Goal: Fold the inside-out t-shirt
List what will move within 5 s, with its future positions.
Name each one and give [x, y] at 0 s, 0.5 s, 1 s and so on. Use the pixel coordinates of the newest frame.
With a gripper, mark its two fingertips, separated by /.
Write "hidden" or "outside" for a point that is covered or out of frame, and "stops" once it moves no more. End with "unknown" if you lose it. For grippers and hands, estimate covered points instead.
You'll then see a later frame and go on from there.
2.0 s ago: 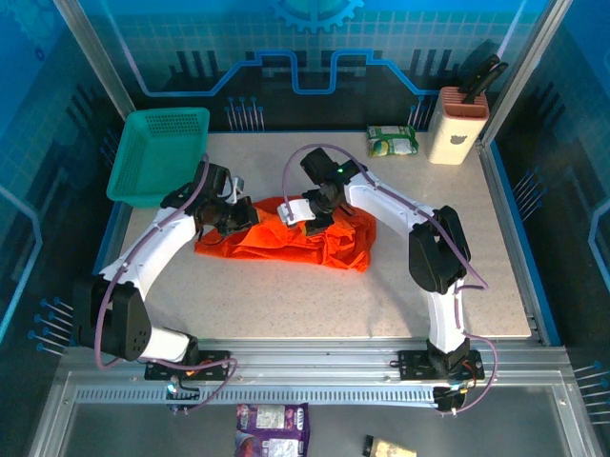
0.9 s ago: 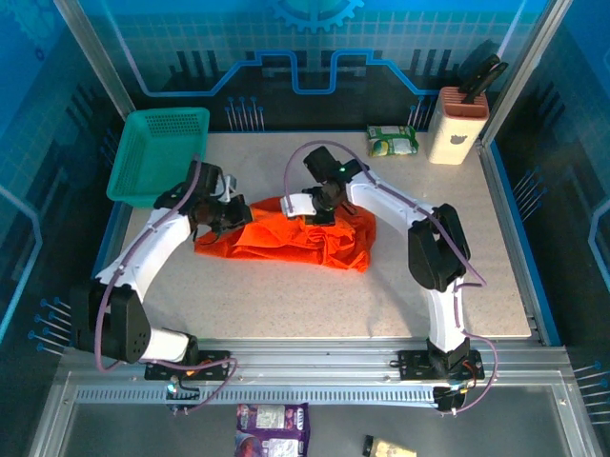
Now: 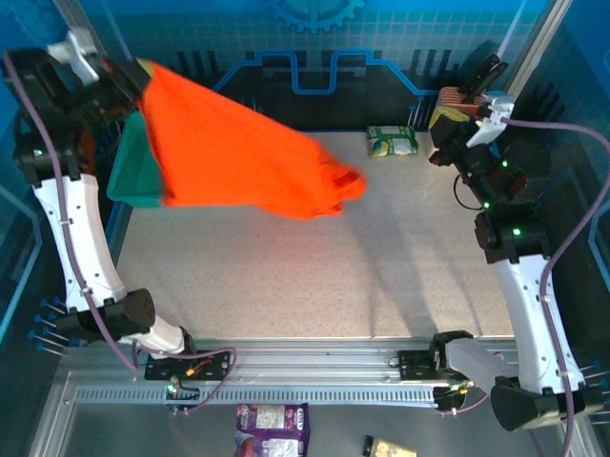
orange t-shirt: [234, 157] [269, 161] [302, 172] [304, 218] [294, 229] [298, 216] [310, 184] [291, 152] [319, 147] [345, 159] [340, 144]
robot's left gripper: [151, 70]/[151, 69] [218, 78]/[218, 78] [230, 57]/[230, 57] [223, 188]/[223, 188] [213, 189]/[213, 189] [209, 185]/[209, 185] [211, 164]/[211, 164] [191, 80]/[191, 79] [210, 114]/[210, 114] [199, 114]/[199, 114] [216, 115]/[216, 115]
robot's right gripper: [437, 110]/[438, 110] [395, 131]/[396, 131] [397, 147]/[397, 147] [342, 221]/[349, 220] [307, 297]/[323, 286] [326, 276]/[326, 275] [414, 127]/[415, 127] [423, 109]/[424, 109] [497, 84]/[498, 84] [506, 104]/[507, 104] [467, 84]/[468, 84]

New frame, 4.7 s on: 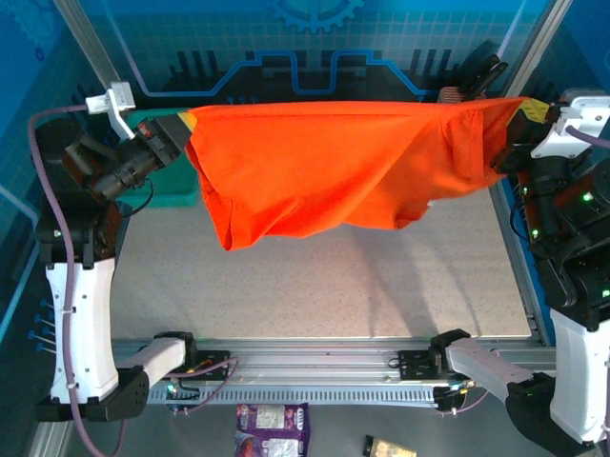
orange t-shirt: [341, 163] [340, 131] [338, 100] [326, 150] [315, 199] [309, 219] [335, 222] [348, 224] [348, 224] [344, 223] [340, 221]
robot's left gripper: [193, 117]/[193, 117] [228, 108]/[228, 108] [219, 85]/[220, 85] [235, 267]/[242, 259] [229, 253]/[239, 246] [209, 245]/[220, 237] [229, 245]/[239, 240] [229, 252]/[238, 248] [233, 253]/[234, 253] [235, 249]/[235, 249] [230, 185]/[230, 185]
robot's right gripper: [523, 101]/[525, 101] [445, 88]/[446, 88] [470, 86]/[471, 86] [396, 256]/[413, 260] [397, 241]/[412, 249] [386, 231]/[397, 242] [400, 212]/[414, 220] [314, 310]/[322, 295] [303, 312]/[301, 297] [299, 301]/[299, 300] [313, 310]/[312, 309]

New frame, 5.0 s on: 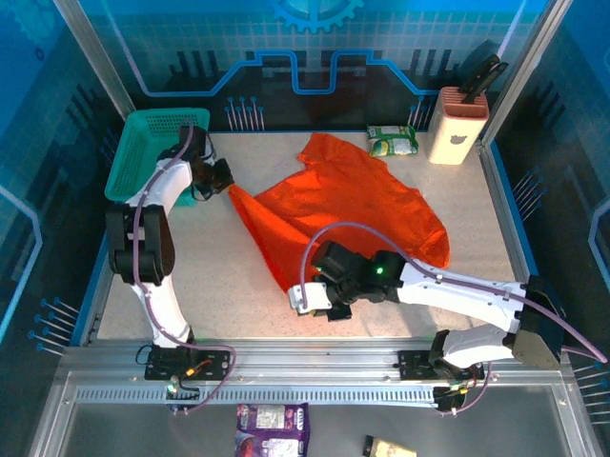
orange t-shirt: [340, 221] [336, 227] [331, 232] [327, 238] [332, 238] [340, 246] [336, 245] stops
robot's left gripper: [230, 185]/[230, 185] [231, 182]/[231, 182] [215, 170]/[224, 164] [237, 207]/[248, 203] [249, 253]/[251, 252] [238, 255]/[238, 255] [231, 216]/[234, 214] [266, 199]/[267, 198] [247, 210]/[247, 210] [245, 196]/[246, 195] [249, 208]/[251, 206]
robot's right gripper: [313, 309]/[312, 308] [270, 338]/[269, 334] [277, 277]/[281, 262] [335, 197]/[344, 196] [341, 188]/[350, 192] [377, 204]/[386, 211] [379, 190]/[389, 196] [374, 165]/[383, 171] [386, 173]/[395, 181] [382, 163]/[389, 170] [393, 174]/[403, 181]

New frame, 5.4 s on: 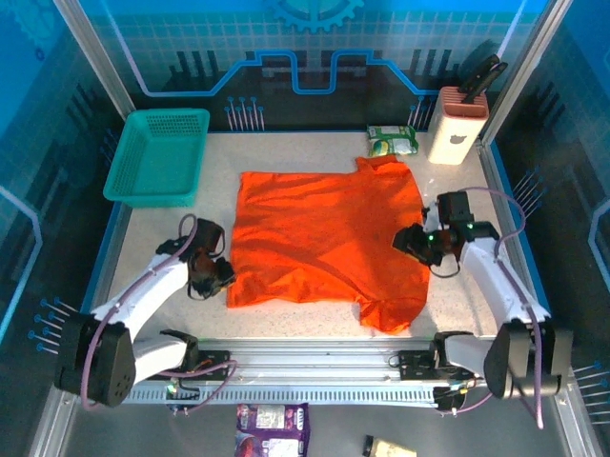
orange t-shirt: [334, 240] [334, 240] [334, 241] [334, 241] [334, 241] [333, 241] [331, 239] [328, 234] [328, 229] stops
robot's left gripper: [225, 286]/[230, 283] [225, 310]/[232, 304] [228, 308]/[228, 308] [227, 303]/[227, 303] [226, 303]/[226, 303] [225, 303]/[225, 302] [216, 298]/[217, 298] [214, 273]/[214, 273] [220, 251]/[221, 250] [225, 243]/[225, 242] [220, 239]/[229, 235]
robot's right gripper: [395, 245]/[406, 252] [390, 268]/[402, 275] [387, 282]/[401, 287] [401, 320]/[411, 325] [399, 326]/[406, 332] [401, 332]/[402, 332] [412, 317]/[412, 318] [414, 285]/[415, 286] [405, 247]/[405, 247] [400, 242]/[400, 242] [395, 226]/[403, 231]

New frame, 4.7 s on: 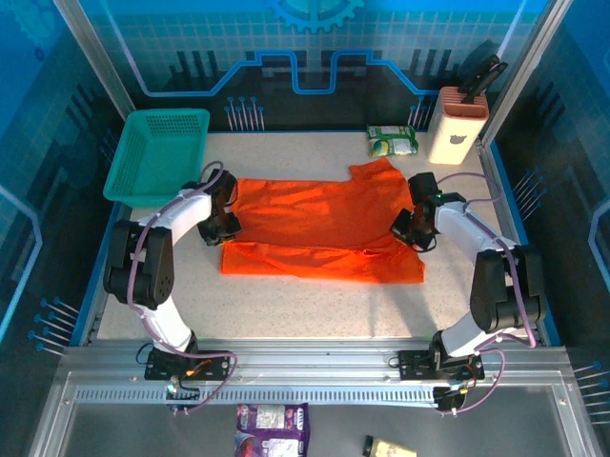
robot's left gripper: [223, 242]/[227, 240] [222, 231]/[231, 228] [275, 241]/[286, 238] [354, 217]/[368, 221] [354, 233]/[366, 238] [354, 236]/[354, 236] [341, 238]/[341, 238] [332, 234]/[332, 234] [345, 231]/[357, 232] [350, 233]/[362, 235] [353, 231]/[353, 231]
robot's right gripper: [400, 239]/[400, 239] [395, 226]/[405, 231] [387, 238]/[398, 240] [392, 230]/[402, 230] [393, 232]/[400, 232] [402, 232]/[402, 232] [402, 215]/[402, 215] [388, 214]/[396, 214] [392, 218]/[402, 220] [391, 248]/[400, 251] [403, 267]/[413, 274]

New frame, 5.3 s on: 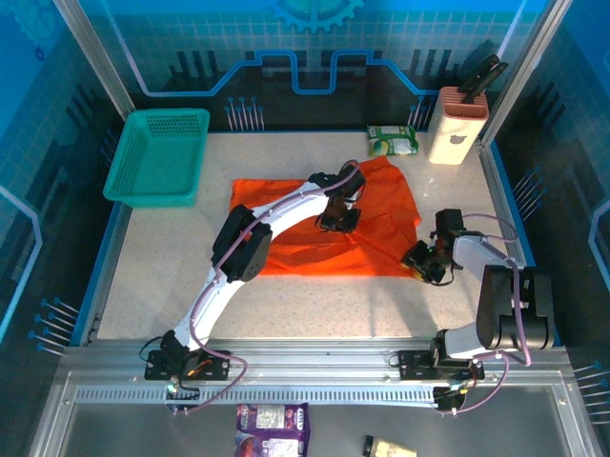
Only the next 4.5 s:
robot's left gripper: [346, 231]/[346, 231] [336, 231]/[345, 231] [300, 221]/[310, 221] [240, 270]/[242, 269] [231, 277]/[232, 276] [229, 279]/[229, 279] [228, 279]/[228, 279] [227, 278]/[227, 278] [224, 278]/[226, 278] [219, 269]/[226, 266]
robot's right gripper: [404, 265]/[414, 273] [402, 255]/[411, 262] [370, 220]/[377, 225] [381, 219]/[389, 225] [332, 231]/[340, 228] [331, 247]/[338, 241] [333, 250]/[335, 248] [338, 242]/[338, 241] [337, 241]/[343, 237] [361, 253]/[370, 252]

